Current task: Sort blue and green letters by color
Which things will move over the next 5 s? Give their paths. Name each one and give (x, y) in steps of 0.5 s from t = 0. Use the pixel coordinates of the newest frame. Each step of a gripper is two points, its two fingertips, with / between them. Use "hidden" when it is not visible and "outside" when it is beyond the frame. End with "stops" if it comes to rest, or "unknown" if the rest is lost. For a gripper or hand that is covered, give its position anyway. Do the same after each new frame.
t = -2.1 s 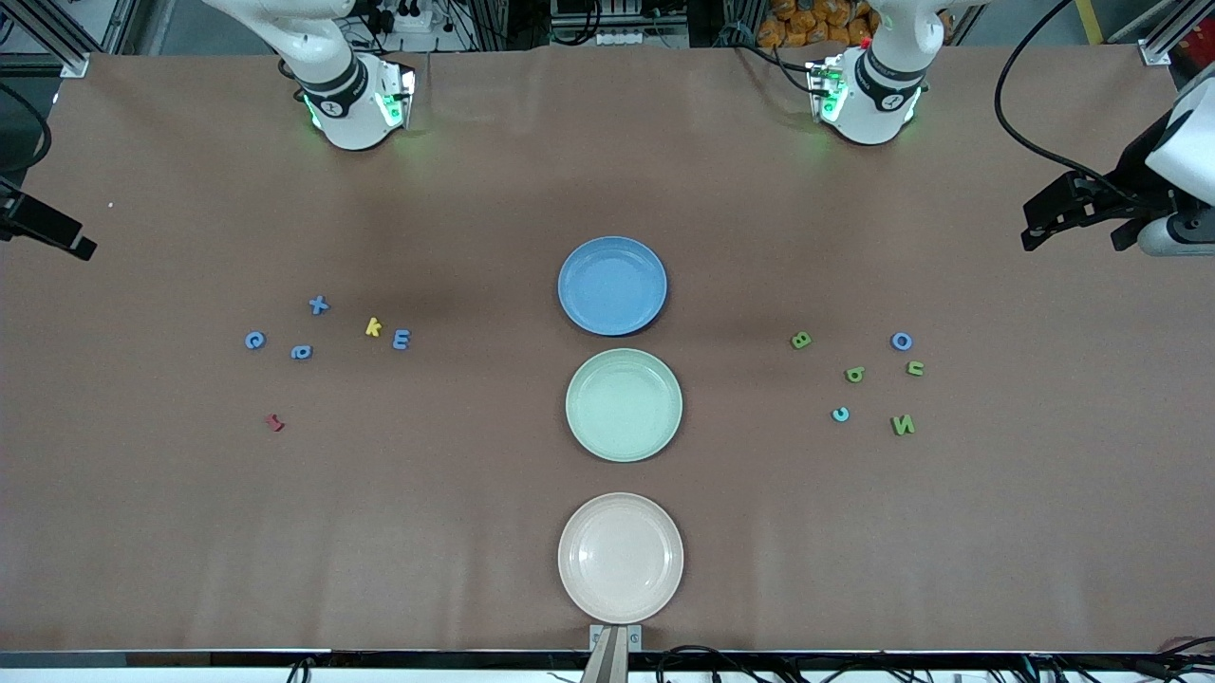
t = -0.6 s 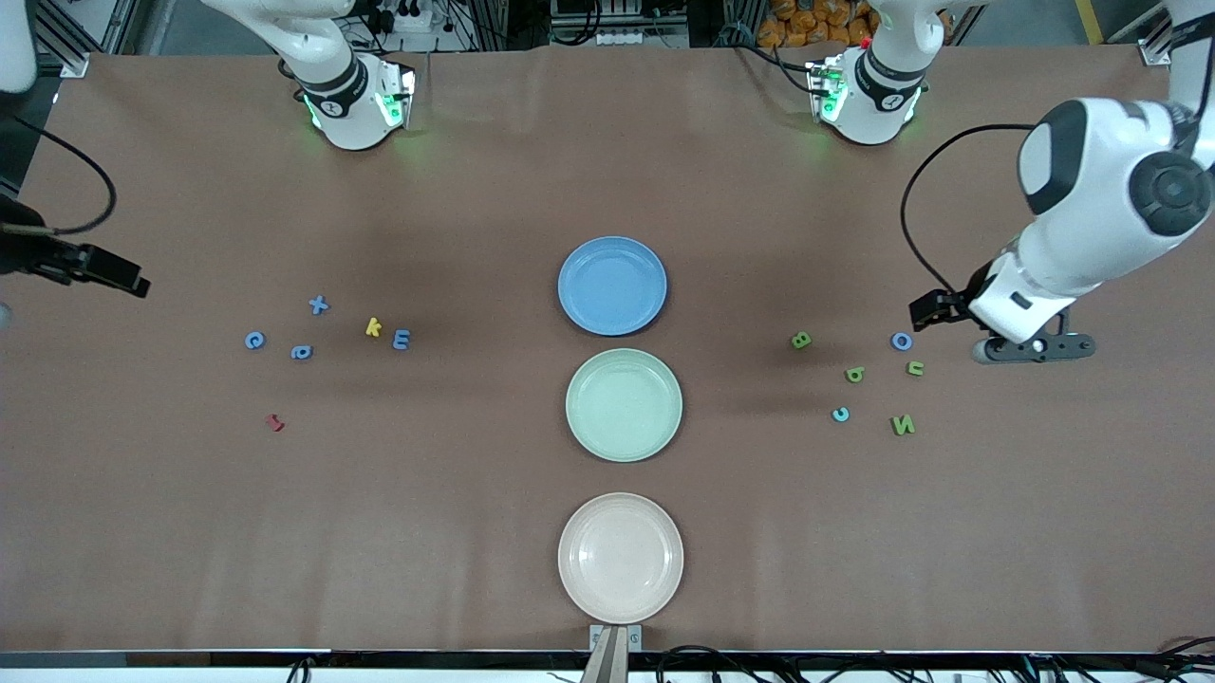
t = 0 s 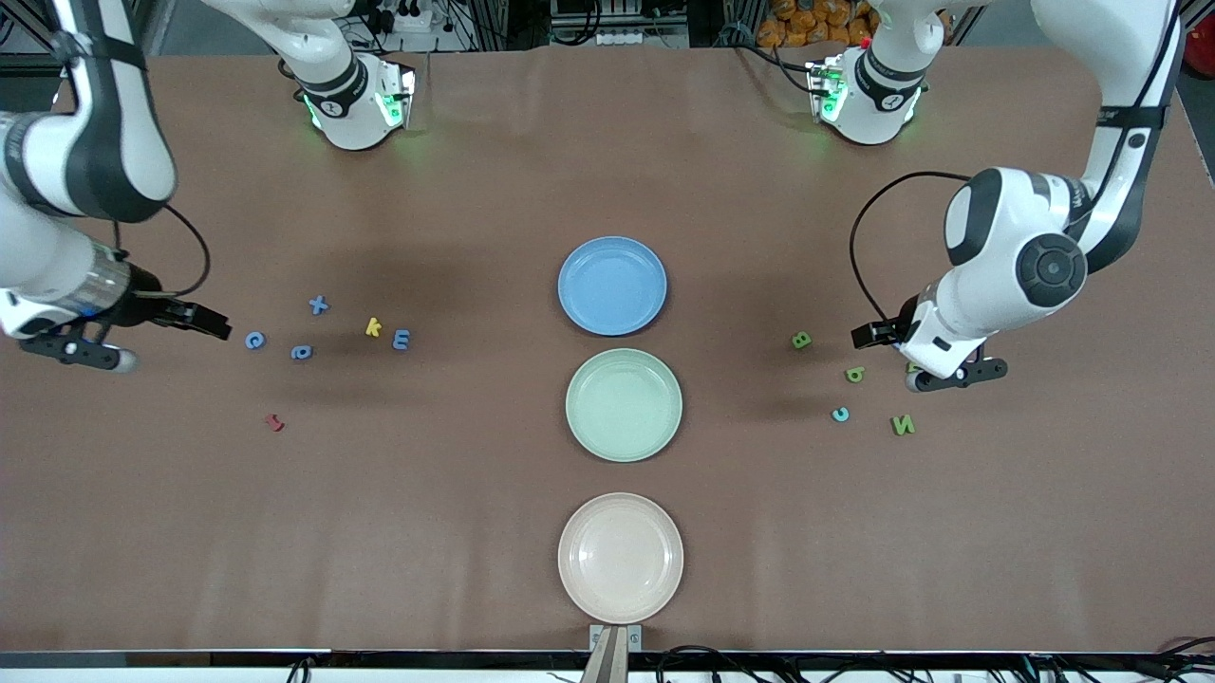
small blue letter g: (302, 351) (302, 351) (302, 351) hidden hidden (302, 351) (302, 351) (302, 350) (347, 342) (453, 318) (549, 287)
green letter P: (854, 374) (854, 374) (854, 374) (854, 374) (854, 374) (855, 374) (859, 376) (848, 378) (810, 375) (739, 369) (670, 368)
robot's left gripper: (861, 344)/(911, 335) (848, 358)/(891, 350) (845, 358)/(886, 351) (841, 364)/(878, 359) (842, 369)/(878, 364) (847, 373)/(874, 369) (852, 376)/(873, 373) (852, 378)/(870, 374) (808, 375)/(826, 371) (726, 368)/(746, 368) (657, 372)/(676, 374)
robot's right gripper: (170, 321)/(224, 333) (233, 325)/(280, 337) (257, 348)/(300, 360) (265, 353)/(307, 364) (270, 348)/(313, 360) (283, 345)/(319, 356) (298, 351)/(314, 355) (292, 349)/(308, 354) (338, 344)/(354, 349) (455, 313)/(472, 318) (548, 288)/(565, 292)

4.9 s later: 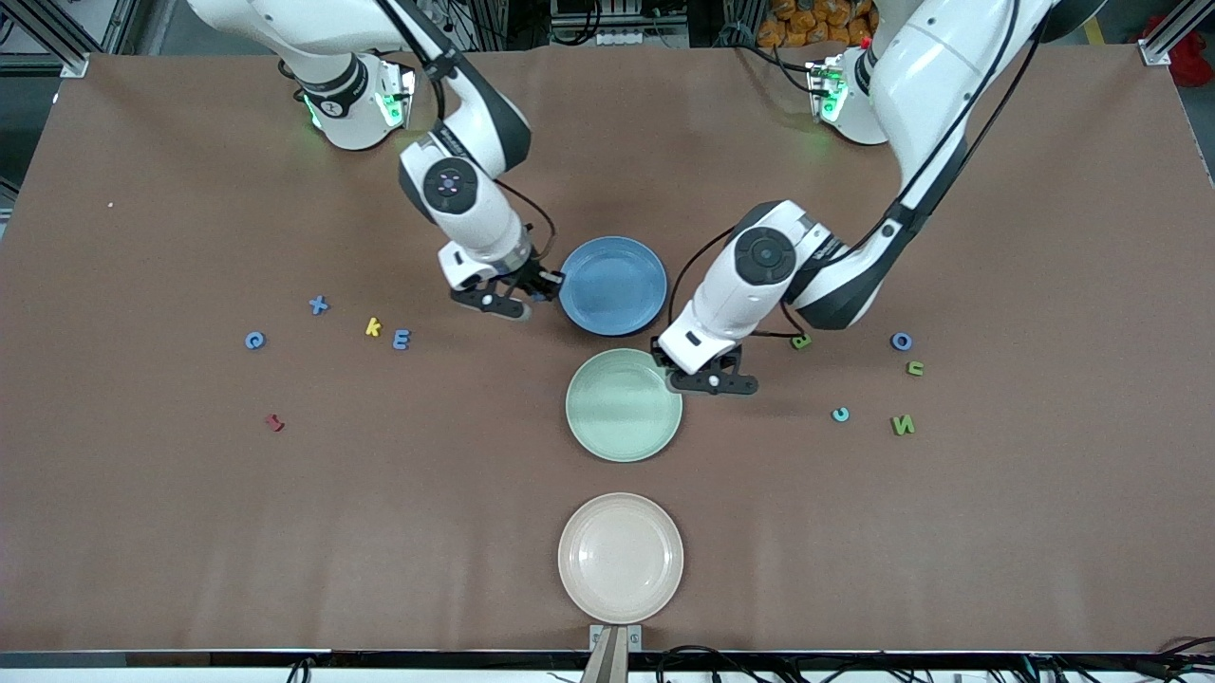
small blue letter g: (541, 292) (588, 265) stops
green letter P: (670, 368) hidden (632, 379) stops
robot's left gripper: (667, 372)/(686, 373) (635, 382)/(654, 384) (642, 387)/(694, 388) (752, 381)/(808, 371) (795, 379)/(840, 363) (781, 356)/(815, 339) (782, 344)/(813, 328) (784, 342)/(812, 328) stops
robot's right gripper: (535, 291)/(552, 296) (587, 261)/(605, 266) (580, 247)/(624, 259) (530, 272)/(577, 285) (405, 326)/(454, 337) (293, 341)/(341, 355) (269, 324)/(314, 336) (288, 311)/(330, 322) (294, 306)/(335, 318) (299, 302)/(339, 314) (300, 297)/(339, 309)

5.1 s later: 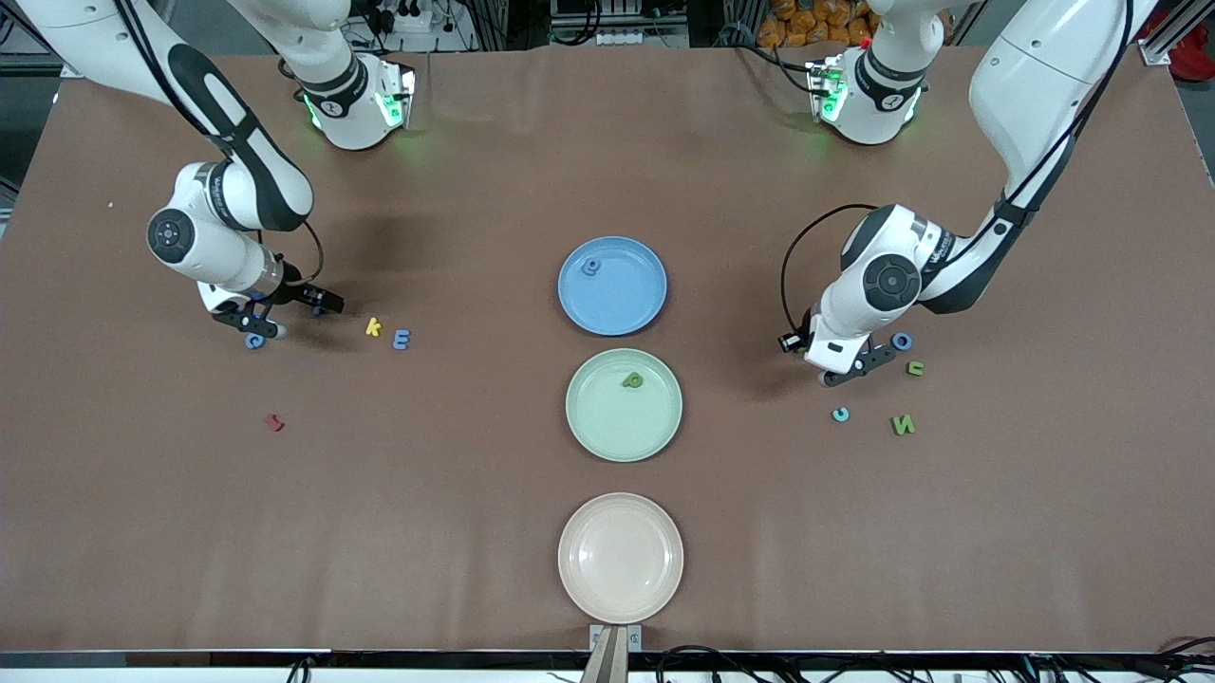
blue letter x: (317, 304) (317, 304) (317, 304) hidden hidden hidden hidden hidden (561, 294) (608, 291) (613, 292)
green letter B: (801, 345) (754, 355) (691, 364) (668, 378) (648, 392) (638, 400) stops
robot's left gripper: (792, 346)/(808, 338) (748, 357)/(764, 351) (678, 361)/(696, 358) (635, 370)/(654, 369) (628, 387)/(671, 383) (728, 400)/(782, 403) (841, 409)/(893, 415) (904, 412)/(934, 413) (898, 423)/(924, 422) stops
robot's right gripper: (301, 296)/(339, 308) (307, 298)/(334, 306) (308, 301)/(331, 308) (310, 304)/(328, 309) (299, 308)/(317, 313) (293, 317)/(312, 322) (367, 331)/(385, 335) (472, 307)/(493, 309) (563, 293)/(583, 294) (599, 283)/(622, 286) (576, 277)/(620, 287)

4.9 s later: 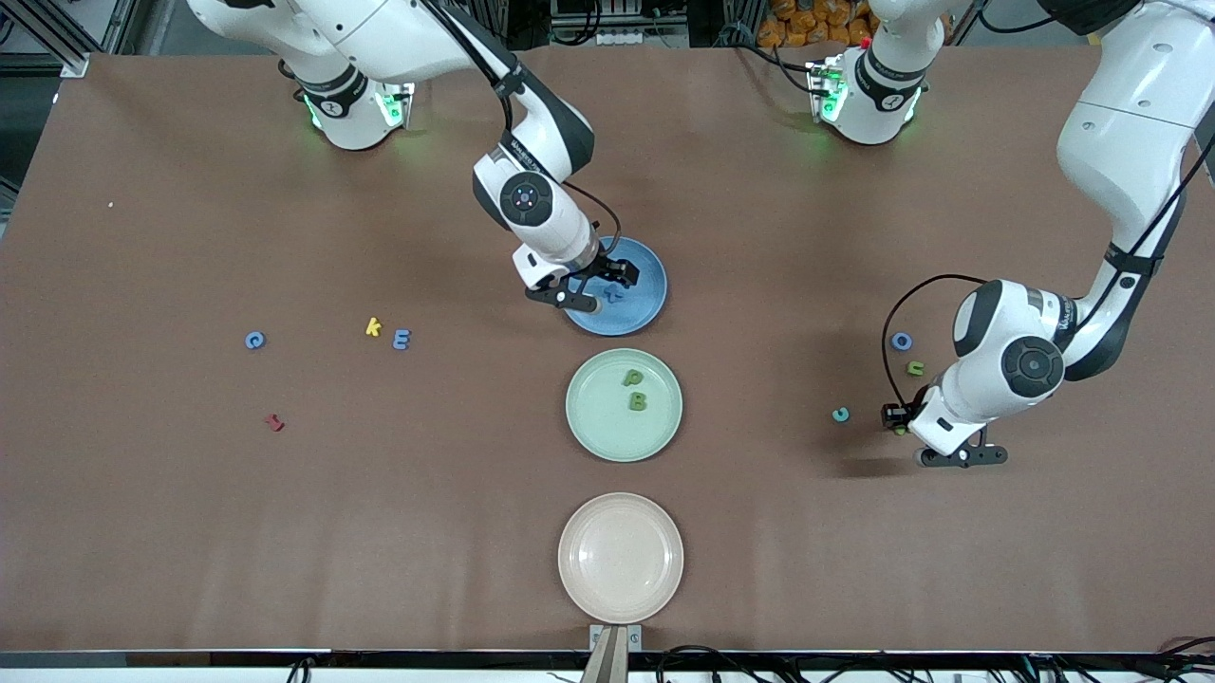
green letter N: (902, 425) (902, 425) (905, 427) (841, 416) hidden hidden hidden hidden (651, 387) stops
robot's left gripper: (891, 425)/(920, 423) (893, 424)/(919, 423) (898, 427)/(916, 426) (850, 422)/(868, 422) (720, 381)/(738, 382) (653, 376)/(671, 377) (639, 389)/(665, 390) (711, 403)/(766, 398) (856, 395)/(911, 400) (894, 375)/(945, 387) (899, 365)/(943, 377)
robot's right gripper: (583, 274)/(627, 283) (503, 313)/(549, 327) (413, 347)/(461, 357) (360, 349)/(407, 356) (367, 336)/(413, 343) (378, 333)/(421, 339) (389, 334)/(427, 339) (394, 334)/(423, 337) stops

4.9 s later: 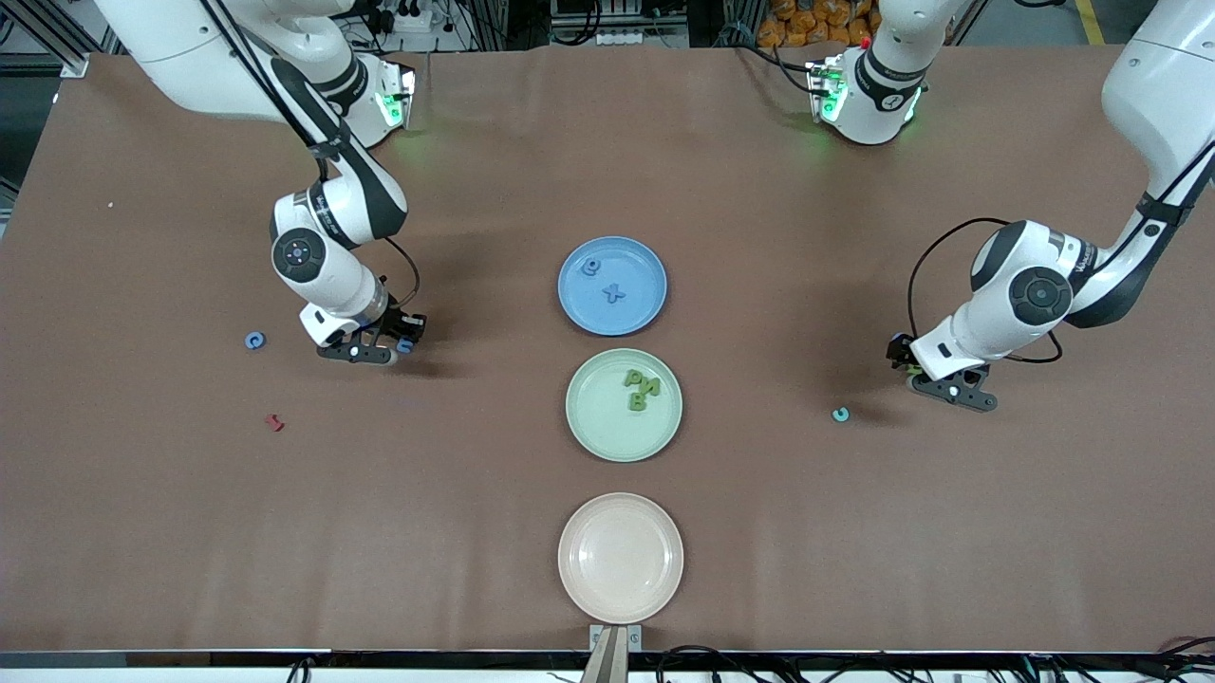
blue letter E: (404, 341) (403, 343) (410, 341) (475, 319) (565, 285) (605, 283) (625, 284) stops
small green letter u: (915, 368) (915, 368) (915, 368) (917, 370) hidden hidden hidden hidden hidden (642, 383) (642, 383)
robot's left gripper: (898, 366)/(944, 378) (906, 365)/(946, 376) (905, 365)/(941, 375) (913, 370)/(928, 375) (901, 397)/(916, 402) (782, 400)/(798, 406) (688, 382)/(704, 385) (634, 375)/(649, 374) (613, 381)/(655, 377) (635, 405)/(691, 402) (707, 414)/(771, 409)
robot's right gripper: (400, 336)/(415, 338) (397, 337)/(411, 338) (399, 335)/(413, 337) (468, 313)/(481, 314) (556, 280)/(569, 281) (603, 272)/(623, 275) (562, 268)/(608, 278) (454, 316)/(500, 331) (306, 354)/(354, 367) (232, 347)/(278, 364) (218, 337)/(261, 353)

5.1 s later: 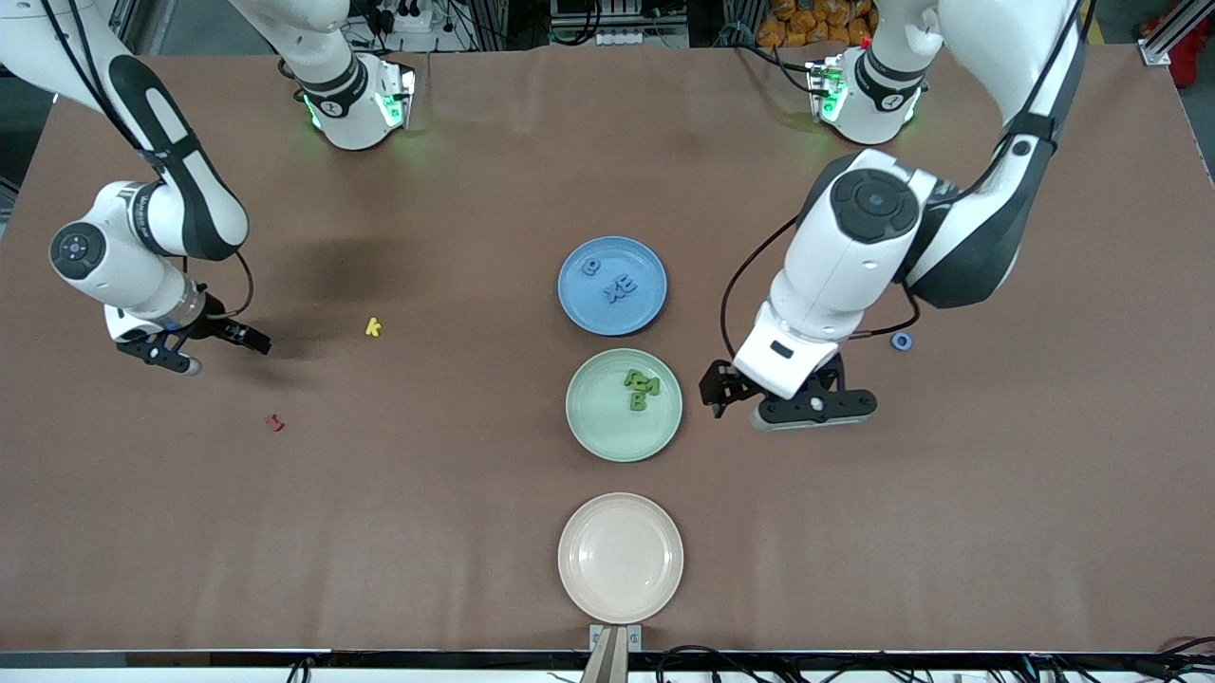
blue capital letter G: hidden (254, 340) (254, 341) (271, 341) (317, 339) (364, 338) (482, 308) (575, 287) (604, 291) (598, 304) (598, 304)
robot's left gripper: (716, 413)/(781, 407) (807, 396)/(877, 387) (957, 359)/(1032, 361) (1002, 292)/(1081, 296) (1027, 248)/(1106, 250) (1046, 250)/(1124, 253) (1038, 257)/(1115, 260) (1049, 256)/(1128, 259) (1045, 257)/(1124, 261) (1047, 267)/(1128, 271) (1060, 272)/(1144, 274)
robot's right gripper: (222, 335)/(264, 350) (236, 333)/(277, 345) (246, 336)/(275, 345) (252, 340)/(267, 345) (255, 341)/(272, 345) (356, 338)/(372, 342) (484, 303)/(501, 307) (569, 282)/(586, 285) (582, 270)/(623, 283) (474, 320)/(519, 339) (299, 372)/(350, 389)

